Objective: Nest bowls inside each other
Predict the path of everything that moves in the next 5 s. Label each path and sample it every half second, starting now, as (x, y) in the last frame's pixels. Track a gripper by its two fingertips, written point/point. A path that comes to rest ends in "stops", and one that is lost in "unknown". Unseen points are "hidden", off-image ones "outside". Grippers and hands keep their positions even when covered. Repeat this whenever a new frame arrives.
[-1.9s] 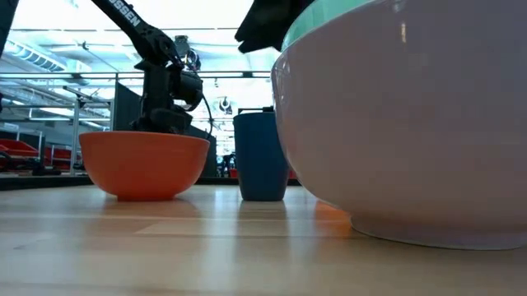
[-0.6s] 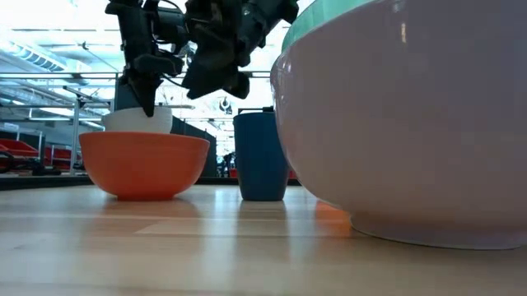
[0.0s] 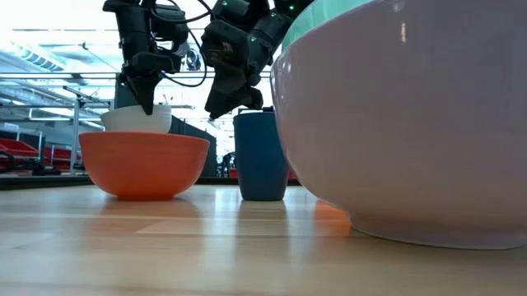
orange bowl: (144, 164) (144, 164) (144, 164) (143, 164) (150, 161) (161, 154) (182, 113) (212, 52) (244, 3) (283, 1) hidden
white bowl: (137, 124) (137, 124) (137, 124) (137, 124) (138, 124) (139, 124) (137, 121) (134, 116) (133, 109) (139, 89) (141, 81)
dark teal cup: (262, 156) (262, 156) (262, 156) (262, 156) (262, 156) (264, 156) (268, 156) (271, 156) stops
robot's left gripper: (151, 114)/(151, 114) (151, 114)/(151, 114) (151, 114)/(151, 114) (152, 114)/(152, 114) (153, 114)/(153, 114) (154, 114)/(154, 114) (154, 114)/(154, 114) (148, 106)/(148, 106) (144, 98)/(144, 98) (154, 70)/(154, 70) (149, 68)/(149, 68)
robot's right gripper: (209, 117)/(213, 123) (205, 132)/(209, 138) (197, 137)/(201, 142) (194, 155)/(198, 160) (192, 160)/(195, 163) (190, 160)/(190, 160) (188, 140)/(188, 140) (224, 80)/(224, 80) (250, 15)/(250, 15) (302, 14)/(302, 14) (334, 54)/(334, 54)

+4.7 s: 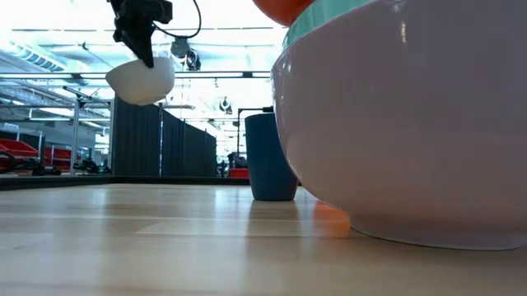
white bowl: (141, 81) (141, 81) (140, 81) (141, 80) (147, 79) (160, 71) (196, 39) (224, 11) hidden (262, 0) (291, 0)
mint green bowl: (424, 74) (428, 81) (433, 89) stops
robot's left gripper: (152, 68)/(152, 68) (150, 67)/(150, 67) (150, 67)/(150, 67) (150, 67)/(150, 67) (153, 66)/(153, 66) (169, 57)/(169, 57) (205, 14)/(205, 14) outside outside outside outside
robot's right gripper: (305, 10)/(305, 10) (335, 70)/(335, 70) (352, 86)/(352, 86) (371, 56)/(366, 65) outside/(371, 15) outside outside outside/(446, 4) (460, 27)/(454, 39) (464, 37)/(457, 48) (456, 50)/(451, 59)

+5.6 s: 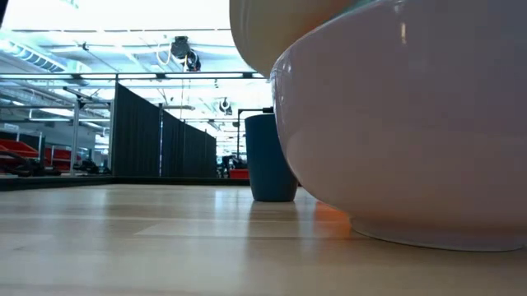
white bowl: (317, 15) (339, 21) (361, 28) (384, 35) (391, 37) (395, 39) (397, 39) (397, 39) (399, 47) (402, 61) (403, 66)
robot's left gripper: outside outside outside outside outside outside outside outside outside outside (234, 15)/(234, 15)
robot's right gripper: (455, 50)/(451, 58) (456, 50)/(451, 58) (456, 51)/(451, 58) (456, 51)/(451, 58) (455, 48)/(450, 56) (454, 47)/(449, 54) (454, 47)/(449, 55) (454, 47)/(450, 55) (457, 45)/(452, 54) (456, 31)/(451, 42) (429, 76)/(427, 83)

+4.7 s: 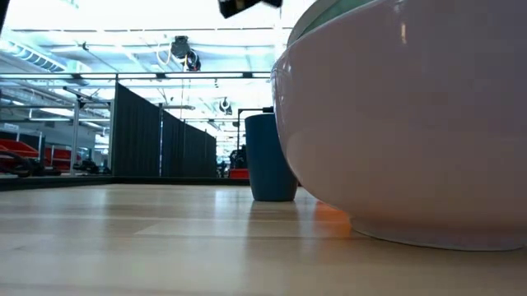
robot's left gripper: (278, 4)/(278, 3) (232, 5)/(232, 5) (220, 5)/(220, 5) (206, 10)/(206, 10) (206, 10)/(206, 10) (205, 10)/(205, 10) (208, 15)/(208, 15) (226, 22)/(226, 21) (224, 24)/(224, 24) stops
robot's right gripper: (445, 29)/(441, 37) (416, 102)/(417, 112) (388, 150)/(392, 159) (376, 179)/(381, 187) (375, 197)/(377, 199) (366, 165)/(366, 165) (361, 65)/(361, 65) (375, 27)/(375, 27) (387, 78)/(387, 78) (396, 85)/(396, 89) (399, 76)/(398, 91)

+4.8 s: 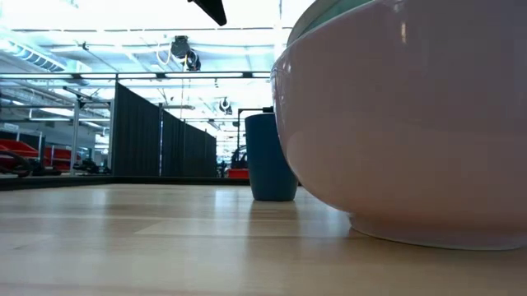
dark teal cup: (273, 156) (273, 156) (273, 156) (273, 156) (273, 156) (273, 156) (268, 156) (226, 137) (223, 113) (220, 88) (217, 63)
robot's left gripper: (225, 23)/(225, 23) (233, 31)/(233, 31) (252, 57)/(252, 57) (261, 99)/(261, 91) (268, 101)/(269, 89) (274, 131)/(276, 121) (272, 149)/(272, 146) (233, 140)/(233, 140) (226, 84)/(226, 84) (209, 68)/(209, 68) (221, 83)/(221, 83)
robot's right gripper: (396, 81)/(396, 92) (396, 36)/(395, 64) outside/(394, 7) outside outside/(378, 15) outside/(373, 19) outside/(374, 20) (370, 1)/(370, 23) (366, 11)/(367, 30) stops

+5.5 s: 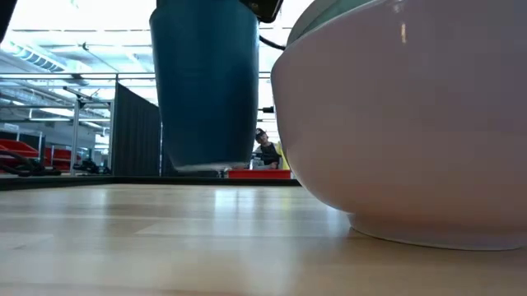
dark teal cup: (207, 81) (211, 116) (203, 132) stops
robot's left gripper: (215, 100)/(215, 100) (219, 125)/(219, 125) (213, 141)/(213, 140) (217, 138)/(218, 134) (228, 98)/(230, 91) (210, 23)/(210, 13) outside outside outside outside outside
robot's right gripper: (363, 12)/(364, 31) (362, 11)/(362, 30) (362, 10)/(362, 29) (362, 10)/(362, 29) (359, 14)/(360, 32) (367, 7)/(363, 27) (374, 1)/(372, 7) outside outside outside (394, 15)/(394, 15)

